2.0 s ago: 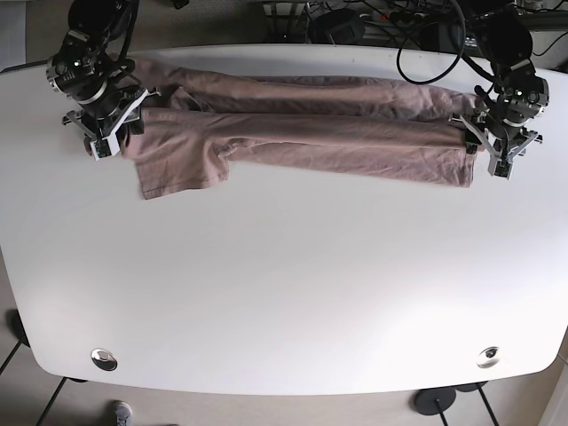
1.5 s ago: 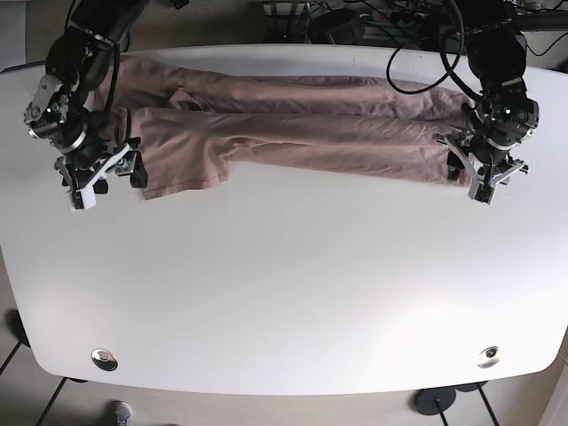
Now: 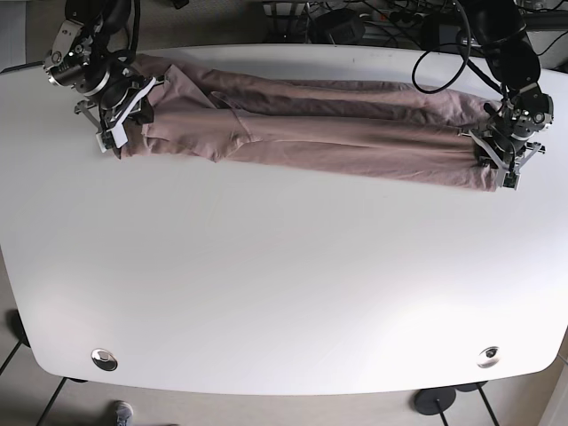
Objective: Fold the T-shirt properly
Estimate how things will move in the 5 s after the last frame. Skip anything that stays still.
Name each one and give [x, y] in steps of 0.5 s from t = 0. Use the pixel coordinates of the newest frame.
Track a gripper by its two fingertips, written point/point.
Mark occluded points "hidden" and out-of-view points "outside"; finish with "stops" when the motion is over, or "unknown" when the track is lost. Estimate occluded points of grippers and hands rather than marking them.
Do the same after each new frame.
dusty pink T-shirt: [301, 124] [300, 123] [310, 149] [309, 165] [306, 165] [303, 165] [300, 165] [277, 167] [263, 168] [261, 168] [258, 168]
robot's left gripper: [492, 158]/[483, 156] [492, 158]/[483, 157] [492, 160]/[483, 158] [499, 181]/[490, 180] [519, 157]/[493, 162] [509, 147]/[488, 153] [475, 168]/[472, 167] [363, 163]/[360, 161] [311, 165]/[307, 163] [309, 187]/[293, 175] [383, 143]/[368, 134]
robot's right gripper: [147, 121]/[146, 121] [167, 118]/[134, 128] [184, 147]/[177, 149] [165, 163]/[158, 165] [169, 161]/[162, 163] [168, 161]/[161, 163] [172, 161]/[165, 163] [172, 161]/[165, 163] [177, 162]/[170, 164] [175, 162]/[168, 164] [167, 161]/[160, 163]

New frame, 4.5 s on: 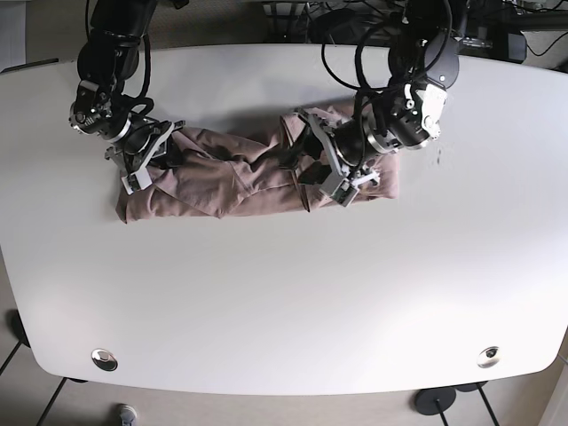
dusty pink T-shirt: [261, 168] [258, 168] [257, 166] [257, 165] [257, 165] [257, 166] [261, 170] [285, 181] [320, 183] [330, 182] [332, 182]
robot's left gripper: [309, 187]/[293, 175] [383, 143]/[368, 134] [384, 155]/[369, 143] [411, 192]/[395, 185] [410, 193]/[395, 187] [393, 188]/[383, 184] [372, 175]/[370, 174] [373, 180]/[370, 179] [373, 180]/[370, 179] [374, 190]/[371, 189] [517, 176]/[515, 176]
robot's right gripper: [175, 162]/[168, 164] [167, 161]/[160, 163] [159, 154]/[152, 156] [110, 170]/[87, 160] [154, 175]/[137, 168] [150, 169]/[148, 169] [146, 180]/[144, 180] [245, 197]/[242, 199] [346, 190]/[343, 192] [361, 201]/[342, 208] [349, 187]/[313, 205]

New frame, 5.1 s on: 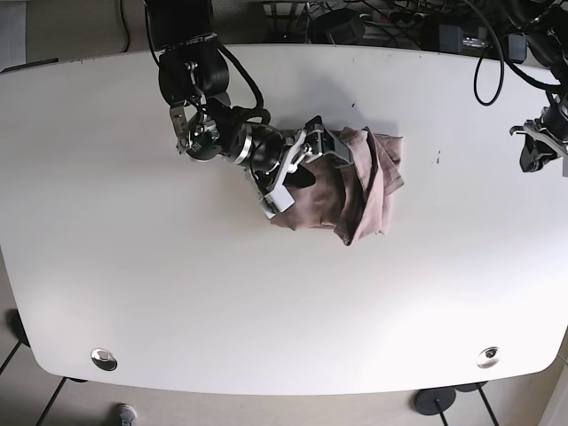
dusty pink T-shirt: [333, 182] [335, 180] [342, 178] [342, 178] [342, 183] [332, 200] [327, 210] [330, 210] [389, 198] [485, 179] [544, 163]
robot's left gripper: [530, 175]/[527, 175] [520, 171]/[517, 171] [436, 175]/[433, 173] [392, 152]/[389, 150] [393, 164]/[390, 161] [395, 213]/[392, 211] [364, 264]/[361, 262] [368, 271]/[345, 257] [344, 231]/[320, 220] [469, 218]/[448, 210] outside/[565, 165]
robot's right gripper: [345, 168]/[310, 185] [427, 147]/[397, 169] [351, 214]/[332, 219] [277, 223]/[272, 224] [270, 230]/[265, 231] [261, 203]/[256, 205] [279, 162]/[274, 165] [297, 166]/[292, 169] [249, 196]/[244, 198] [249, 205]/[243, 207] [251, 204]/[245, 206]

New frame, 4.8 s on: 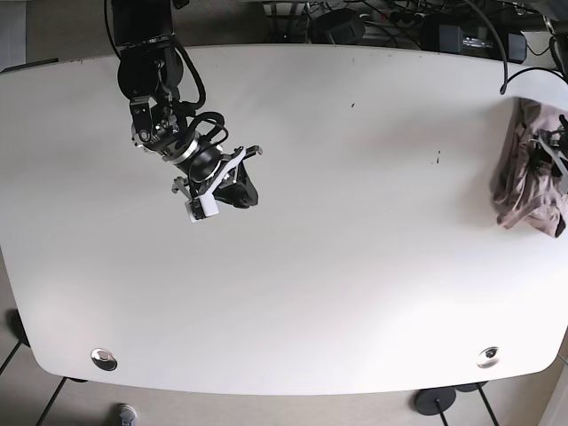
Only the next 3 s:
dusty pink T-shirt: [542, 167] [548, 158] [553, 149] stops
robot's left gripper: [555, 178]/[537, 172] [554, 219]/[535, 208] [410, 218]/[387, 206] [396, 73]/[377, 68] outside outside [380, 7]/[367, 7]
robot's right gripper: [250, 205]/[244, 207] [224, 203]/[219, 204] [158, 167]/[152, 168] [144, 70]/[138, 71] outside [195, 0]/outside [191, 22]/[186, 22]

